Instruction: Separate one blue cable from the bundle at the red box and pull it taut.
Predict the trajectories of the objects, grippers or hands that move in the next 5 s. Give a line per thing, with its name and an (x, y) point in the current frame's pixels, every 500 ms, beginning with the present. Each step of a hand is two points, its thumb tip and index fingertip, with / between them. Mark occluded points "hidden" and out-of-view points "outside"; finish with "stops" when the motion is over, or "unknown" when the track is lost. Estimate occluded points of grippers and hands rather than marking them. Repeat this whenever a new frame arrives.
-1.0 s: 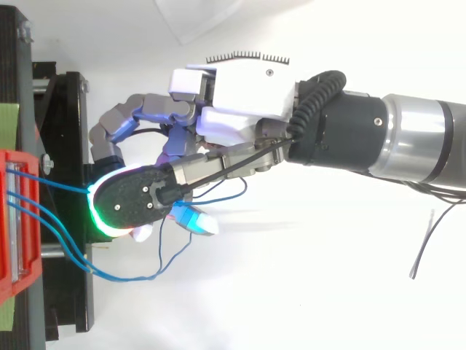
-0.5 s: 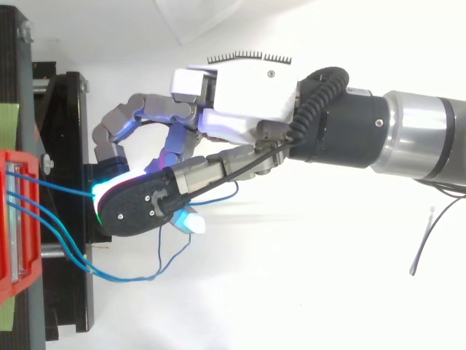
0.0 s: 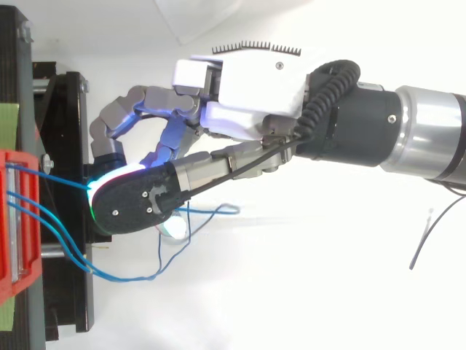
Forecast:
blue cable: (131, 198) (132, 187) (132, 176) (137, 174) (143, 174) (148, 174) (164, 171) (177, 166) stops
robot hand: (100, 209)/(110, 217) (97, 196)/(106, 207) (95, 183)/(103, 197) (103, 180)/(110, 196) (114, 180)/(121, 196) (125, 179)/(131, 196) (162, 176)/(162, 191) (186, 172)/(180, 186) (189, 171)/(183, 185) stops

